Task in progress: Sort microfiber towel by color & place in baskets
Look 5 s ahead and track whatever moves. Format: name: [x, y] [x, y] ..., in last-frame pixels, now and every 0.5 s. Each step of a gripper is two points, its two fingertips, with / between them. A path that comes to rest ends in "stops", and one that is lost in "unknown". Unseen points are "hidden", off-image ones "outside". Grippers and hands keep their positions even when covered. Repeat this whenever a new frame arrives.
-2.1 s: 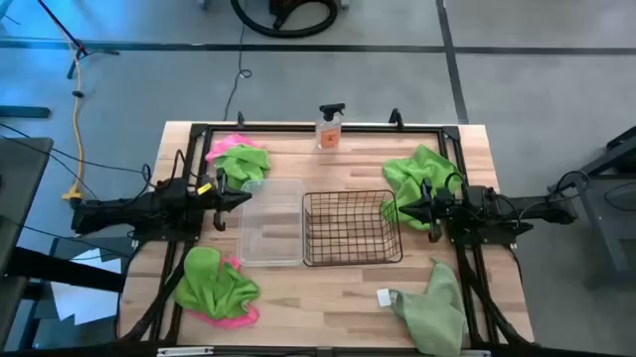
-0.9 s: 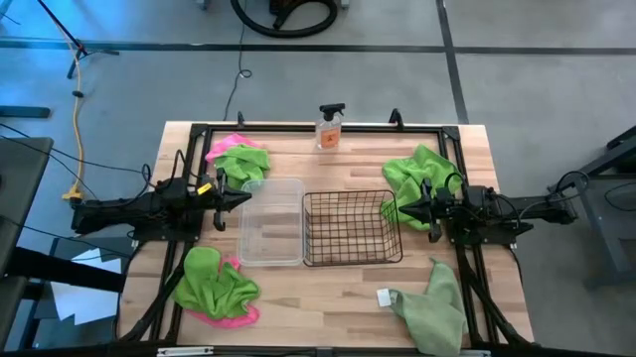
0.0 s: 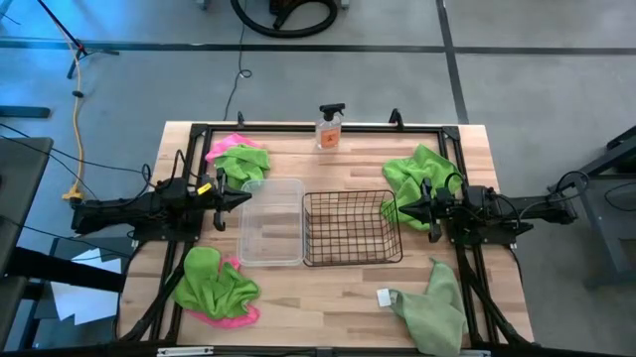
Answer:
robot's right gripper: [399, 209]/[399, 209] [399, 209]/[399, 209] [399, 209]/[399, 209] [399, 209]/[399, 209] [400, 201]/[400, 201] [422, 168]/[422, 168] [434, 122]/[435, 122] [420, 138]/[434, 131] [421, 182]/[437, 174] [415, 198]/[431, 192] [410, 190]/[426, 187]

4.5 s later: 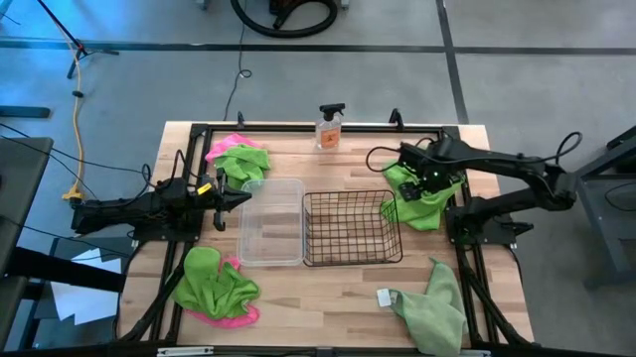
green microfiber towel: [422, 182] [422, 182] [422, 182] [422, 182] [418, 178] [413, 175] [395, 140] [378, 125] [366, 138] [353, 151] [350, 176]
robot's left gripper: [252, 196]/[252, 196] [252, 196]/[252, 196] [252, 196]/[252, 196] [252, 196]/[252, 196] [252, 196]/[252, 196] [252, 196]/[252, 196] [252, 196]/[252, 196] [251, 196]/[251, 196] [229, 172]/[229, 172] [255, 167]/[255, 168] [295, 175]/[294, 183]
robot's right gripper: [415, 198]/[431, 192] [410, 190]/[426, 187] [405, 189]/[422, 187] [410, 191]/[419, 190] [416, 188]/[417, 188] [416, 170]/[416, 170] [406, 116]/[406, 116] [393, 119]/[393, 119] [386, 121]/[386, 121] [369, 138]/[369, 138] [367, 181]/[367, 181]

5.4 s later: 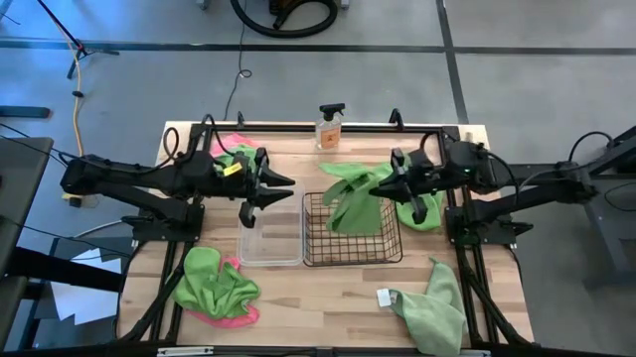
green microfiber towel: [354, 198] [350, 209] [349, 228] stops
robot's left gripper: [295, 183]/[294, 191] [290, 173]/[289, 181] [290, 169]/[289, 177] [292, 166]/[292, 174] [292, 165]/[292, 173] [292, 165]/[292, 173] [292, 166]/[292, 174] [293, 168]/[293, 176] [252, 143]/[262, 151] [228, 142]/[241, 148] [229, 155]/[241, 161]
robot's right gripper: [368, 192]/[368, 192] [353, 204]/[353, 204] [349, 227]/[349, 227] [348, 233]/[354, 228] [354, 233]/[364, 220] [363, 181]/[373, 167] [345, 187]/[351, 169] [344, 182]/[348, 162] [346, 178]/[352, 159] [346, 170]/[353, 153] [346, 170]/[353, 154]

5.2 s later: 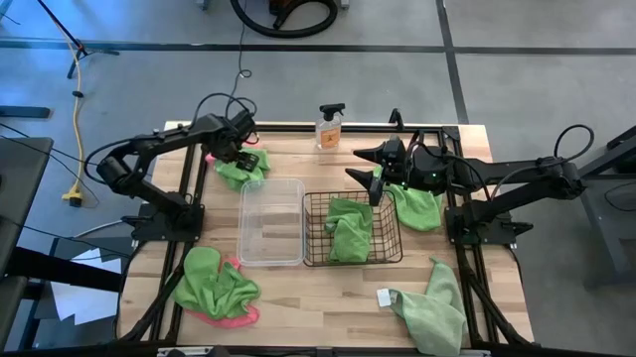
green microfiber towel: [241, 166] [241, 166] [242, 154] [248, 137] [258, 124] [284, 166] [300, 189] [321, 196] [360, 214] [360, 227] [359, 227]
robot's left gripper: [228, 160]/[240, 165] [230, 162]/[238, 165] [233, 152]/[233, 152] [230, 123]/[230, 123] [244, 124]/[244, 124] [268, 167]/[268, 168] [280, 189]/[280, 189] [312, 197]/[312, 197] [355, 212]/[355, 212] [350, 226]/[351, 227] [343, 227]/[344, 240]
robot's right gripper: [346, 170]/[353, 154] [346, 171]/[353, 154] [346, 171]/[354, 155] [346, 171]/[354, 155] [346, 171]/[354, 155] [354, 179]/[356, 161] [355, 186]/[354, 168] [368, 178]/[367, 157] [379, 174]/[377, 153] stops

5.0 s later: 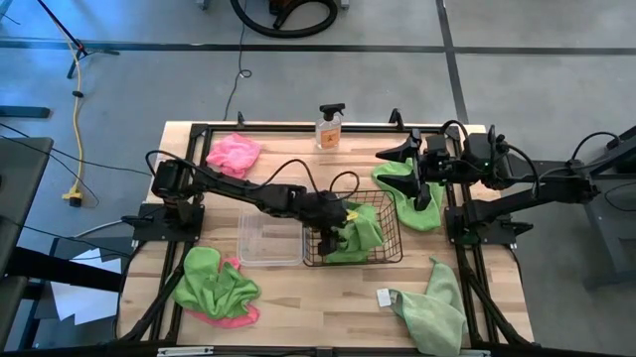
robot's left gripper: [343, 228]/[345, 240] [337, 211]/[338, 226] [308, 175]/[310, 191] [276, 168]/[275, 185] [271, 165]/[271, 183] [267, 168]/[266, 185] [265, 165]/[264, 183] [264, 160]/[264, 177] [264, 160]/[264, 177] [259, 158]/[259, 174] [244, 150]/[242, 167]
robot's right gripper: [378, 177]/[376, 157] [377, 177]/[376, 157] [378, 176]/[376, 156] [378, 176]/[376, 156] [377, 176]/[376, 155] [377, 176]/[376, 156] [379, 202]/[375, 188] [420, 313]/[424, 299] [429, 330]/[441, 316] [428, 322]/[438, 311] [429, 314]/[429, 314]

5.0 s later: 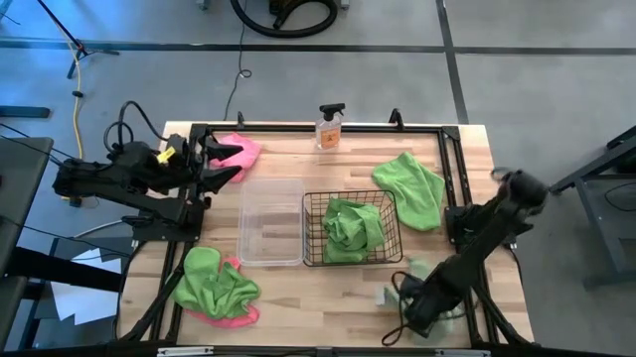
pale green towel with white tag: [423, 301] [390, 258] [356, 215] [348, 194] [350, 193] [357, 214] [357, 226] [355, 230] stops
robot's right gripper: [429, 315]/[429, 314] [401, 318]/[400, 317] [362, 240]/[362, 239] [350, 200]/[350, 199] [353, 201]/[353, 201] [356, 215]/[356, 215] [353, 231]/[353, 231] [348, 236]/[350, 236] [343, 240]/[357, 233] [348, 225]/[360, 212] [389, 210]/[400, 197]

